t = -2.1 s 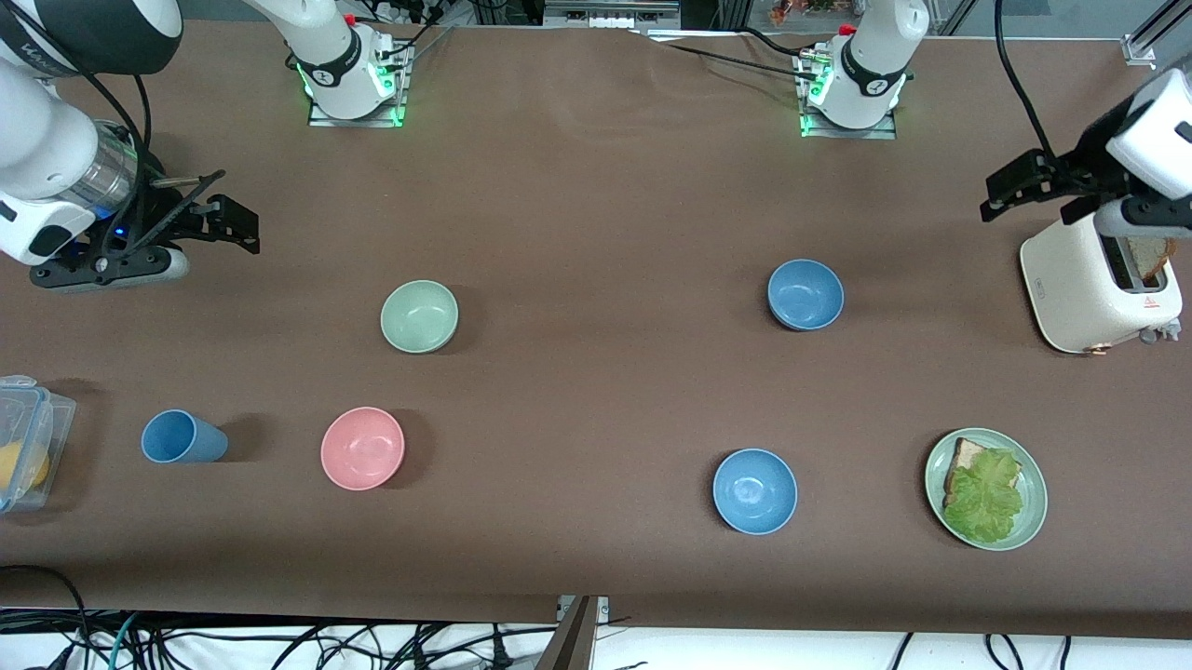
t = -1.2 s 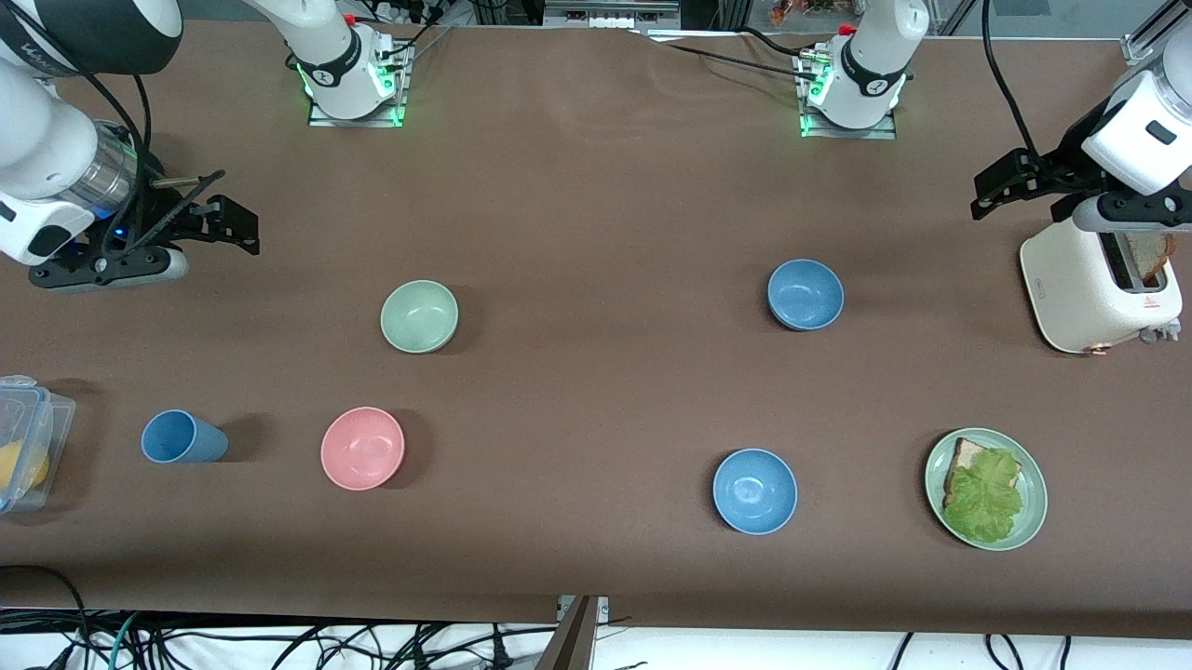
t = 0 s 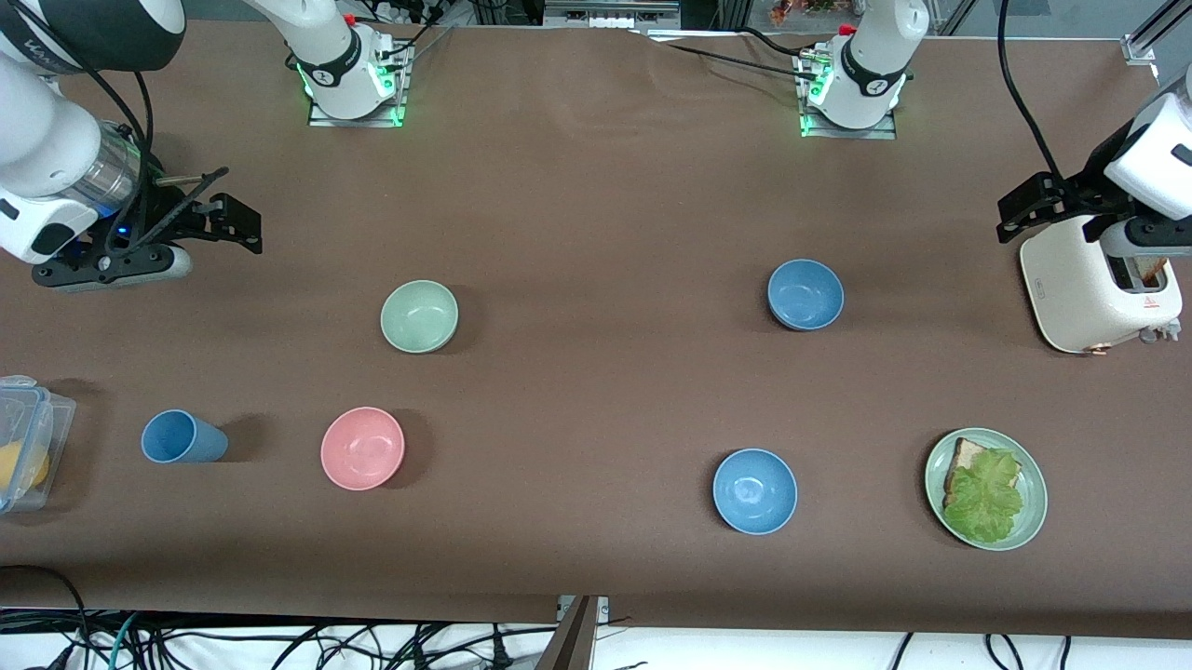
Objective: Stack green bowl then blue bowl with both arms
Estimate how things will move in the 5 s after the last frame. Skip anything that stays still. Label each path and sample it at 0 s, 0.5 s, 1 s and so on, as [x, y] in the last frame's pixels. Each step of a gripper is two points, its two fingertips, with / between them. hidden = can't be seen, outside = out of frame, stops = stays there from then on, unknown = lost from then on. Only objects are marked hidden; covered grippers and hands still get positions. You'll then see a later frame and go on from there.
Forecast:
green bowl: [419, 316] [419, 316] [419, 316] [419, 316] [419, 316] [419, 316] [423, 316] [466, 328] [599, 326] [655, 324] [655, 325]
robot's right gripper: [186, 257]/[256, 247] [186, 257]/[256, 247] [186, 257]/[256, 247] [255, 295]/[316, 286] [341, 313]/[391, 306] [365, 319]/[407, 314] [385, 320]/[398, 319] [417, 331]/[420, 331] [569, 326]/[572, 326] [622, 316]/[628, 317] [575, 332]/[615, 342]

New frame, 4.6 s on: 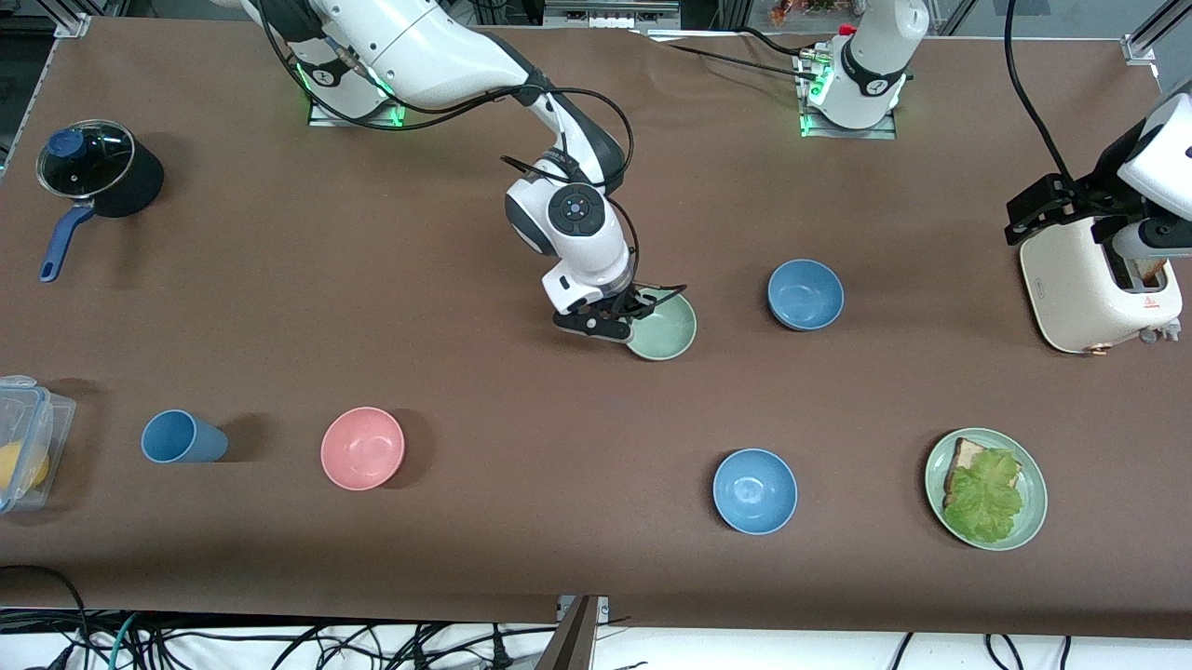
robot's left gripper: [1009, 238]/[1088, 236] [1008, 238]/[1087, 236] [962, 252]/[1038, 254] [878, 263]/[940, 268] [861, 306]/[911, 316] [842, 313]/[889, 326] [838, 313]/[883, 326] [841, 308]/[887, 322] [818, 289]/[860, 302] [824, 292]/[842, 298] [831, 296]/[833, 298]
robot's right gripper: [620, 316]/[630, 318] [561, 335]/[606, 346] [358, 354]/[419, 364] [220, 298]/[285, 301] [202, 246]/[270, 247] [198, 230]/[267, 228] [200, 231]/[269, 228] [199, 233]/[267, 231] [198, 233]/[267, 230] [189, 234]/[258, 231] [162, 231]/[232, 228]

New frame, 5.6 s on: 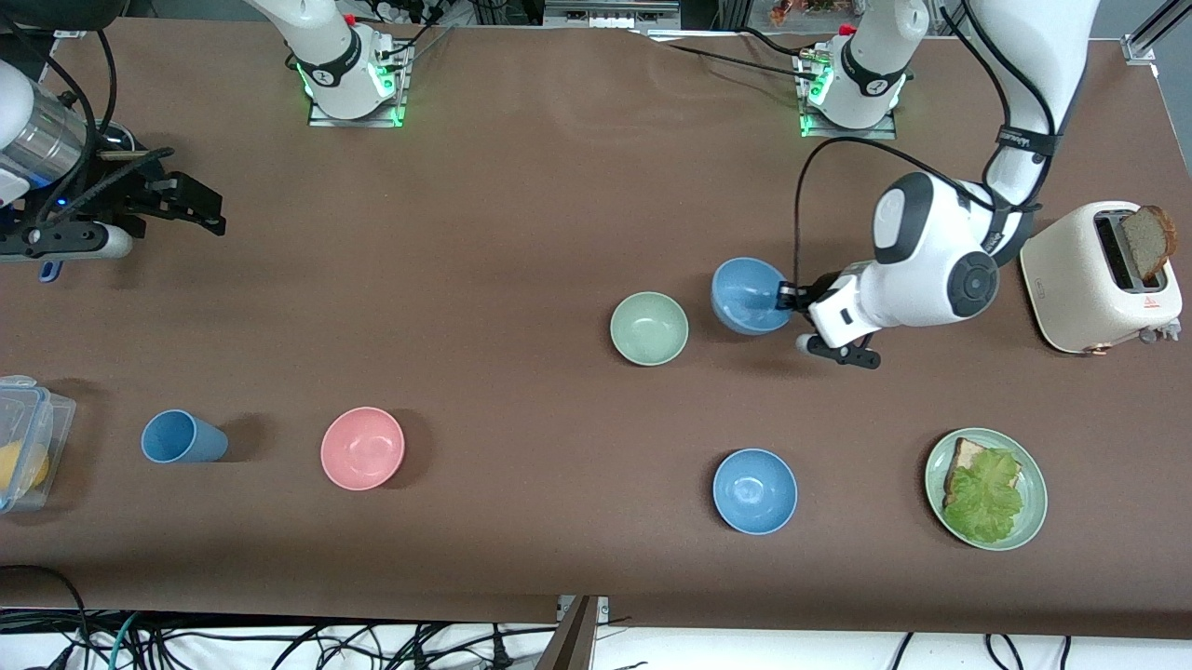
blue bowl: [751, 296] [679, 299] [633, 301] [646, 301] [655, 308] [654, 309] [653, 317] [652, 324] stops
robot's left gripper: [777, 304]/[780, 305] [698, 303]/[701, 303] [662, 309]/[665, 310] [671, 310]/[673, 311] [684, 322]/[686, 323] [681, 327]/[684, 328] [674, 324]/[691, 334] [663, 317]/[705, 343] [703, 321]/[752, 346] [844, 289]/[915, 312] [956, 251]/[1036, 263]

